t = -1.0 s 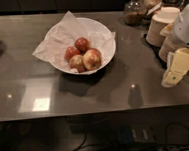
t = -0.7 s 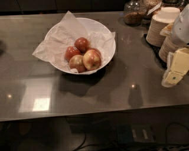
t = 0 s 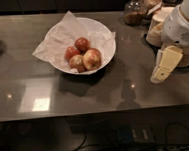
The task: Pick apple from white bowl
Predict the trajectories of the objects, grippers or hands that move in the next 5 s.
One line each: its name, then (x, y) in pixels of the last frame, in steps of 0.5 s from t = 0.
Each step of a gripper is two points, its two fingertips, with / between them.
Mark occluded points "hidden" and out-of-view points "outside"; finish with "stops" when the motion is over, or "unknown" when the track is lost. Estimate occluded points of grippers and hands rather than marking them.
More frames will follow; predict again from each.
robot gripper: (150, 33)/(154, 80) (138, 30)/(143, 76) (132, 28)/(138, 73) (123, 31)/(129, 71) (115, 33)/(120, 68) (107, 35)/(112, 66) (100, 36)/(105, 63) (95, 35)/(100, 61) (92, 36)/(97, 61) (91, 41)/(96, 64) (89, 45)/(94, 67)

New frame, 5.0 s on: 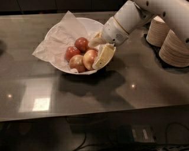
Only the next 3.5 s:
yellow-red apple: (92, 60) (92, 60) (91, 60) (92, 60) (92, 60) (93, 57) (96, 50) (98, 45)
robot gripper: (89, 45)/(94, 67) (88, 47)/(93, 68) (88, 48)/(92, 67) (87, 51)/(91, 67) (88, 52)/(91, 66) (89, 49)/(92, 64) (91, 41)/(95, 57) (93, 36)/(97, 53)

